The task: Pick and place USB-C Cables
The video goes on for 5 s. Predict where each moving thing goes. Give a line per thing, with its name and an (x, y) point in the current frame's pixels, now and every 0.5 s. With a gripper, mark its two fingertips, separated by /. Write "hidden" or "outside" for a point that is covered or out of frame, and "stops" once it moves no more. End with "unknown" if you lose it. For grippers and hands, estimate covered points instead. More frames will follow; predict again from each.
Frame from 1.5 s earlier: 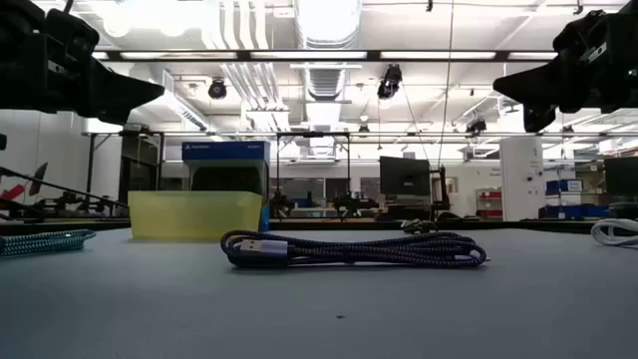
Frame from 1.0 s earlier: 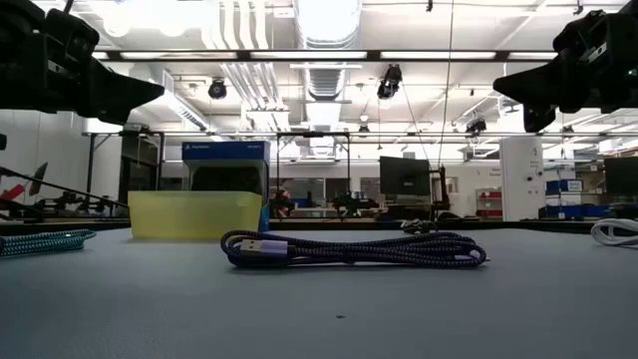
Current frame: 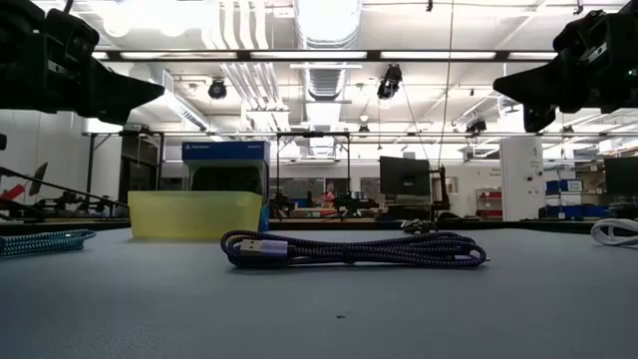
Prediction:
robot's left gripper: (158, 98)/(158, 98) (158, 98)/(158, 98) (158, 98)/(158, 98) (158, 98)/(158, 98) (158, 98)/(158, 98) (158, 98)/(158, 98) (158, 98)/(158, 98) (157, 53)/(157, 53) (140, 10)/(140, 10) (158, 35)/(158, 35) (169, 57)/(169, 57)
robot's right gripper: (493, 105)/(492, 105) (492, 105)/(492, 105) (492, 105)/(492, 105) (492, 105)/(492, 105) (492, 105)/(492, 105) (492, 105)/(492, 105) (492, 104)/(492, 104) (492, 103)/(492, 103) (488, 75)/(488, 75) (484, 55)/(484, 55) (441, 38)/(441, 38)

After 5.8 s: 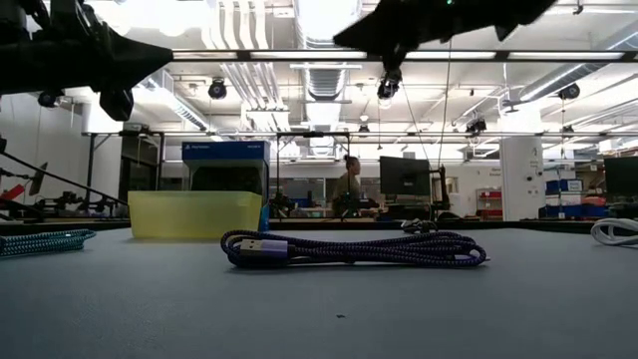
purple braided USB cable: (354, 249) (354, 249) (354, 249) (354, 249) (354, 249) (355, 249) (358, 248) (317, 245) (260, 173) (208, 102) (206, 73)
robot's left gripper: (171, 61)/(171, 61) (171, 60)/(171, 60) (173, 66)/(173, 66) (174, 67)/(174, 67) (176, 73)/(176, 73) (179, 77)/(179, 77) (173, 44)/(173, 44) (172, 42)/(172, 42) (171, 40)/(171, 40) (170, 38)/(170, 38) outside
robot's right gripper: (331, 41)/(331, 41) (332, 51)/(332, 51) (377, 63)/(377, 63) (364, 115)/(364, 115) (329, 150)/(328, 160) (327, 221)/(327, 225) (385, 291)/(377, 284) (321, 254)/(321, 254) (274, 131)/(274, 132) (208, 125)/(209, 126) (208, 55)/(209, 56)

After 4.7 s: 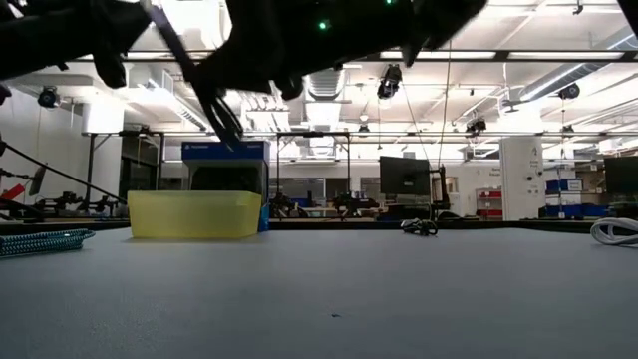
purple braided USB cable: (196, 78) (212, 70) (235, 72) (237, 68) (229, 87) (241, 130) (233, 147) (237, 164) (240, 169) (240, 190) (220, 208)
robot's left gripper: (160, 15)/(160, 15) outside outside outside stops
robot's right gripper: (192, 75)/(193, 76) (212, 70)/(213, 71) (234, 76)/(235, 76) (236, 71)/(237, 72) (232, 91)/(233, 91) (241, 132)/(241, 132) (229, 151)/(229, 151) (243, 167)/(245, 167) (245, 171)/(247, 171) (249, 189)/(252, 189) (243, 183)/(250, 183)

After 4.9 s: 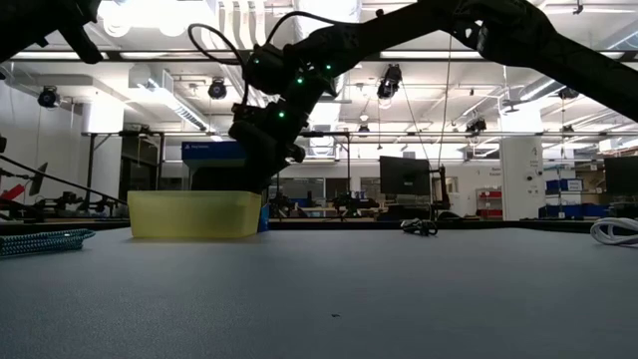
purple braided USB cable: (221, 206) (215, 214) (211, 220) stops
robot's left gripper: outside outside (147, 6)/(147, 6) (168, 35)/(168, 35) (186, 56)/(186, 56) (202, 52)/(202, 52) (238, 44)/(238, 44) (228, 129)/(228, 129) (44, 205)/(44, 205) (24, 209)/(25, 209) outside/(21, 230)
robot's right gripper: (245, 187)/(251, 187) (251, 159)/(257, 160) (269, 135)/(270, 137) (295, 147)/(293, 148) (308, 137)/(306, 137) (365, 99)/(364, 100) (396, 59)/(395, 60) (407, 41)/(406, 41) (411, 36)/(410, 37) (411, 37)/(410, 37) (412, 45)/(411, 45)

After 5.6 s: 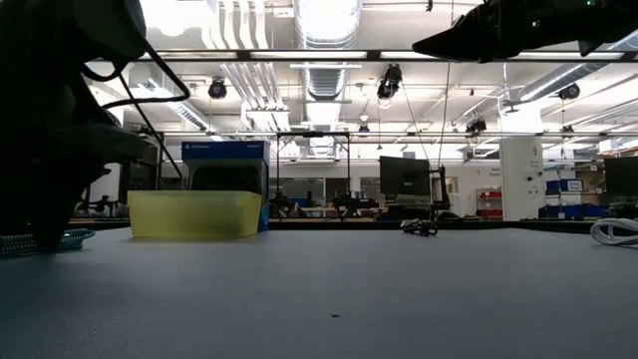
teal braided USB cable: (36, 242) (41, 241) (49, 232) (78, 152) (115, 78) (143, 87) (172, 105) (201, 130) (207, 160) (211, 176) (210, 188)
robot's left gripper: (17, 247)/(48, 246) (26, 249)/(37, 248) (44, 240)/(47, 240) (96, 153)/(97, 151) (177, 74)/(176, 71) (177, 80)/(176, 78) (194, 115)/(193, 115) (221, 131)/(220, 131) (226, 153)/(225, 154) (223, 173)/(223, 174) (227, 180)/(226, 180)

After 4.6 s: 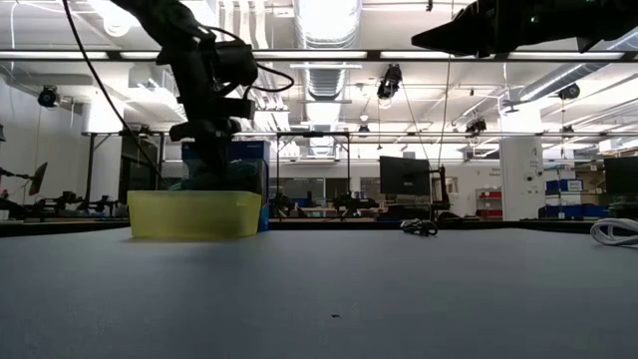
teal braided USB cable: (212, 178) (208, 191) (198, 205) (189, 214) (189, 215) (189, 215) stops
robot's left gripper: (224, 174)/(224, 174) (228, 180)/(227, 180) (218, 192)/(217, 193) (210, 201)/(210, 201) (216, 200)/(215, 200) (218, 198)/(216, 200) (220, 193)/(218, 196) (238, 128)/(239, 128) (239, 67)/(238, 62) (229, 89)/(227, 85) (224, 102)/(221, 99)
robot's right gripper: (411, 39)/(410, 40) (411, 39)/(410, 40) (411, 40)/(410, 41) (411, 40)/(410, 41) (411, 40)/(410, 41) (411, 40)/(410, 41) (411, 40)/(410, 41) (411, 45)/(410, 46) (401, 77)/(400, 79) (389, 118)/(391, 121) (390, 160)/(393, 161)

